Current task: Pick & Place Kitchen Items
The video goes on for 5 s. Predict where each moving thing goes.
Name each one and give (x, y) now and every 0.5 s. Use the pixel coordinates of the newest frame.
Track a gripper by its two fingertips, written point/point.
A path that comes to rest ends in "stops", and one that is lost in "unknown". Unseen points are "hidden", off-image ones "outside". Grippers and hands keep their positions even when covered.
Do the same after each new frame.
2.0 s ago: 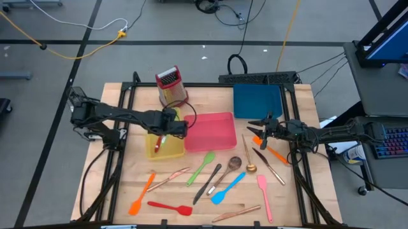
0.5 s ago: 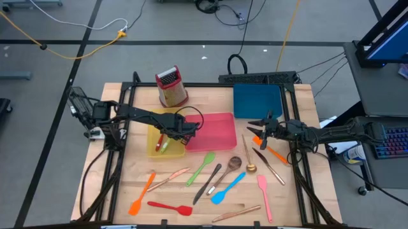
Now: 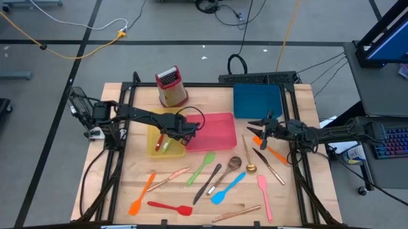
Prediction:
robot's left gripper: (172, 131)/(175, 134) (171, 131)/(175, 134) (173, 123)/(177, 126) (185, 127)/(189, 130) (200, 134)/(203, 139) (205, 149)/(206, 154) (212, 162)/(214, 167) (218, 166)/(220, 171) (214, 156)/(216, 162) (193, 133)/(196, 138) (187, 120)/(190, 125)
robot's right gripper: (247, 127)/(248, 123) (247, 127)/(248, 123) (247, 127)/(248, 123) (247, 128)/(248, 124) (247, 128)/(248, 125) (247, 129)/(248, 125) (247, 129)/(248, 125) (247, 128)/(248, 124) (246, 132)/(246, 128) (242, 140)/(242, 136) (236, 146)/(237, 142)

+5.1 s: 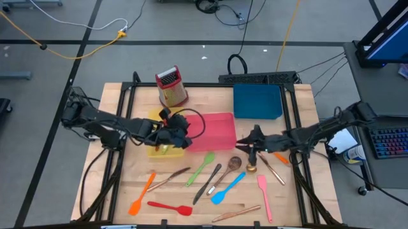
gold ladle: (248, 156) (248, 156) (248, 156) (249, 156) (251, 154) (254, 149) (244, 142) (231, 133) (224, 127) stops
lime green spoon: (173, 135) (173, 135) (173, 135) (172, 135) (170, 136) (166, 136) stops
robot's left gripper: (187, 118)/(190, 123) (185, 111)/(189, 115) (184, 106)/(187, 110) (185, 109)/(189, 113) (185, 109)/(189, 114) (185, 108)/(189, 113) (193, 109)/(194, 115) (207, 119)/(207, 124) (219, 120)/(219, 125) (225, 122)/(225, 129) (227, 125)/(226, 131)
robot's right gripper: (236, 147)/(237, 143) (244, 154)/(247, 151) (247, 160)/(250, 157) (248, 161)/(251, 158) (251, 157)/(252, 156) (257, 150)/(257, 149) (243, 143)/(243, 143) (235, 137)/(235, 137) (227, 127)/(227, 127) stops

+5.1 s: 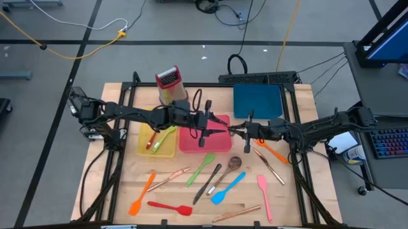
gold ladle: (224, 126) (224, 126) (222, 124) (212, 119) (191, 118) (167, 125) (160, 129) (159, 129) (158, 129) (159, 129) (161, 130)
robot's left gripper: (227, 124)/(226, 131) (227, 126)/(227, 127) (226, 122)/(226, 123) (219, 114)/(220, 115) (200, 110)/(200, 111) (175, 111)/(176, 112) (166, 117)/(167, 118) (163, 118)/(164, 119) (161, 118)/(162, 118) (162, 115)/(163, 116) (164, 122)/(166, 124)
robot's right gripper: (228, 128)/(228, 128) (228, 128)/(228, 128) (228, 129)/(228, 126) (229, 124)/(230, 119) stops

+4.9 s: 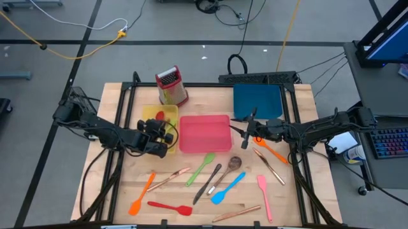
robot's left gripper: (164, 122)/(166, 123) (165, 127)/(167, 128) (166, 136)/(168, 138) (166, 144)/(166, 144) (161, 147)/(161, 147) (160, 142)/(161, 142) (172, 138)/(172, 138) (170, 138)/(170, 138) (161, 138)/(161, 138) (157, 136)/(157, 136) (162, 135)/(162, 135)

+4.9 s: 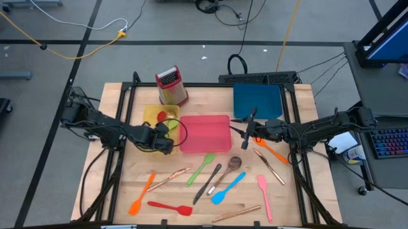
robot's left gripper: (161, 135)/(162, 135) (168, 135)/(168, 135) (178, 131)/(178, 132) (184, 133)/(184, 134) (182, 137)/(184, 139) stops
robot's right gripper: (229, 126)/(230, 121) (229, 126)/(230, 121) (229, 126)/(230, 121) (229, 145)/(229, 139) (232, 160)/(230, 154) (224, 168)/(220, 159) (225, 177)/(220, 169) (226, 180)/(222, 172) (226, 179)/(222, 172) (224, 175)/(223, 174) (224, 176)/(223, 174)

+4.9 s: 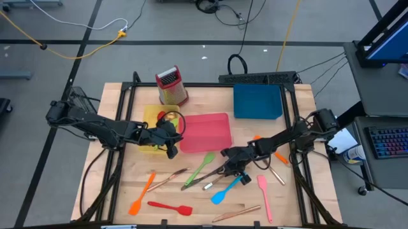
brown serving spoon: (226, 174) (224, 168) (221, 159) (219, 149) (217, 140) (216, 140) (214, 139) (214, 139) (214, 138) (208, 133) (201, 128)
robot's left gripper: (182, 135)/(183, 138) (187, 134)/(188, 137) (191, 132)/(191, 135) (196, 137)/(196, 140) (199, 137)/(199, 140) (205, 135)/(205, 144) (206, 136)/(206, 144) (206, 137)/(207, 143) (206, 138)/(206, 140) (205, 136)/(205, 138) (199, 130)/(200, 132)
robot's right gripper: (224, 176)/(223, 175) (221, 170)/(221, 168) (218, 160)/(217, 158) (216, 146)/(215, 144) (215, 141)/(215, 139) (214, 140)/(214, 138) (212, 139)/(212, 138) (212, 139)/(212, 137) (212, 139)/(212, 137) (210, 133)/(210, 128) (211, 132)/(212, 127)

